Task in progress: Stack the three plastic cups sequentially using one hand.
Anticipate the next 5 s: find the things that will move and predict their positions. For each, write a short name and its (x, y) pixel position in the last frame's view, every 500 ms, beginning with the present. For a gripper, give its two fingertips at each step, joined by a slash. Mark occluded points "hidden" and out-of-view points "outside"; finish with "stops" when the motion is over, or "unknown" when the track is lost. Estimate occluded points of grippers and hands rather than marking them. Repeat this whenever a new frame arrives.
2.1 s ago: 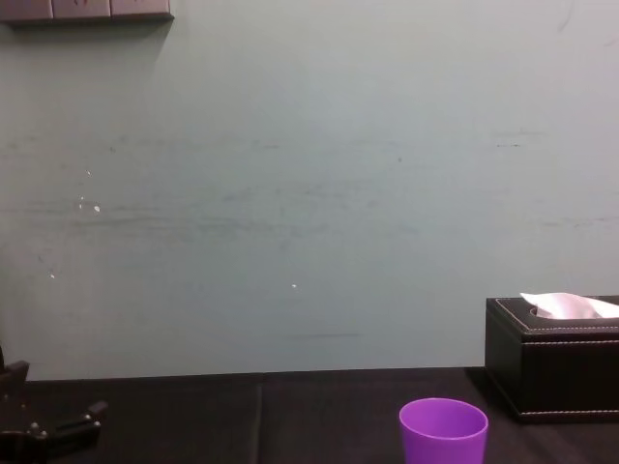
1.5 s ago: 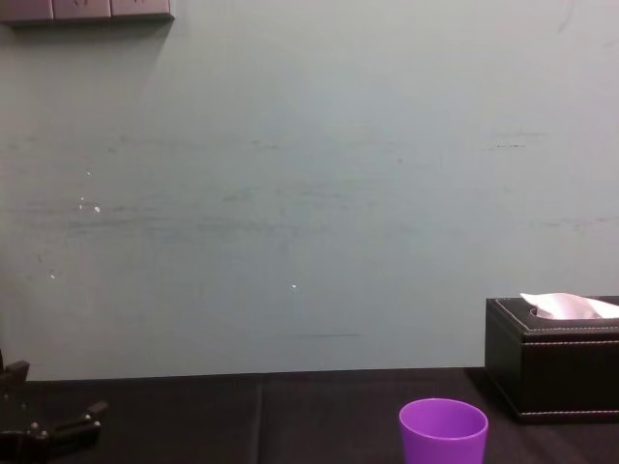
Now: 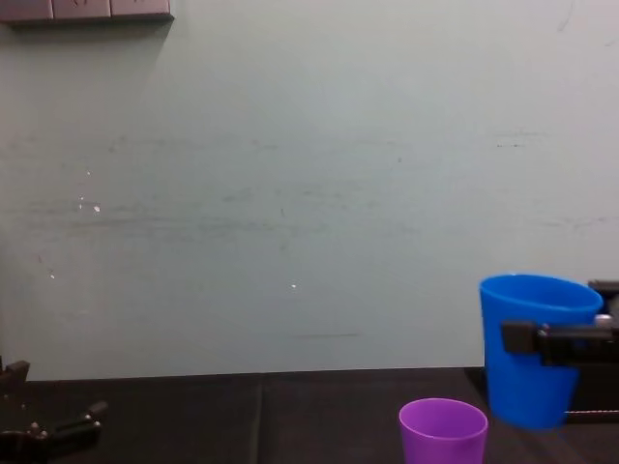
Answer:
blue plastic cup: (536, 348) (498, 356) (460, 365) (445, 385) (444, 412) (444, 439) (444, 445) stops
right gripper: (505, 336)/(542, 305) (467, 346)/(504, 315) (429, 355)/(466, 324) (414, 364)/(453, 329) (414, 373)/(458, 332) (414, 382)/(462, 335) (437, 400)/(482, 348) (466, 421)/(506, 363) (488, 437)/(525, 375) outside outside

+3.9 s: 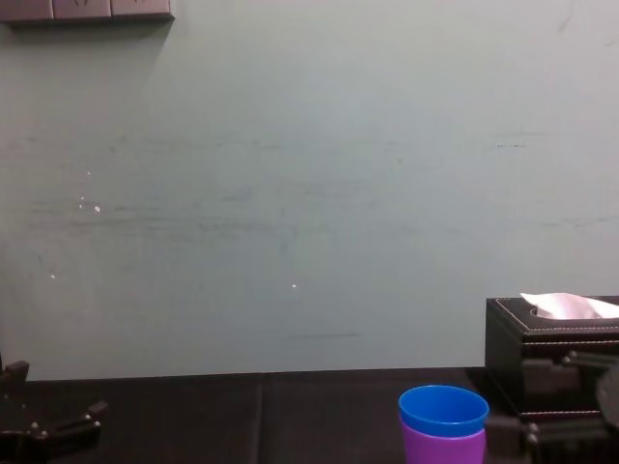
yellow-green plastic cup: hidden hidden hidden hidden hidden hidden hidden hidden hidden (408, 460) (458, 396)
right gripper: (488, 437)/(525, 375) outside outside outside outside outside outside outside outside (381, 462)/(418, 462) (431, 394)/(466, 355)

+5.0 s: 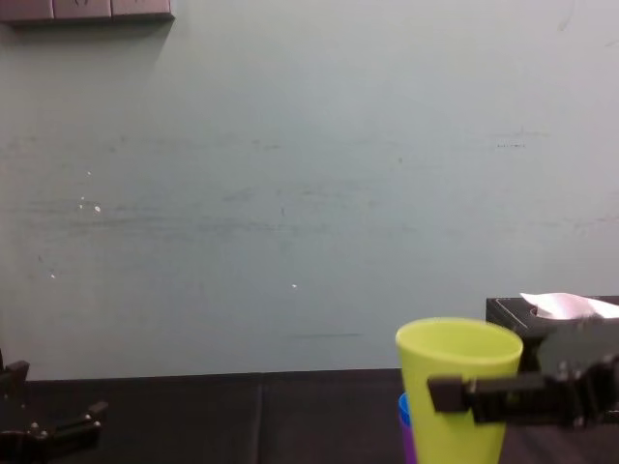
yellow-green plastic cup: (458, 396) (457, 375) (455, 354) (453, 348) (450, 365) (446, 383) (444, 432) stops
right gripper: (431, 394)/(466, 355) (430, 369)/(464, 336) (429, 345)/(462, 317) (427, 337)/(460, 313) (423, 357)/(457, 330) (420, 376)/(455, 348) (417, 378)/(463, 342) (433, 374)/(480, 338) (485, 369)/(537, 332) (568, 390)/(602, 350) (609, 415)/(617, 373)

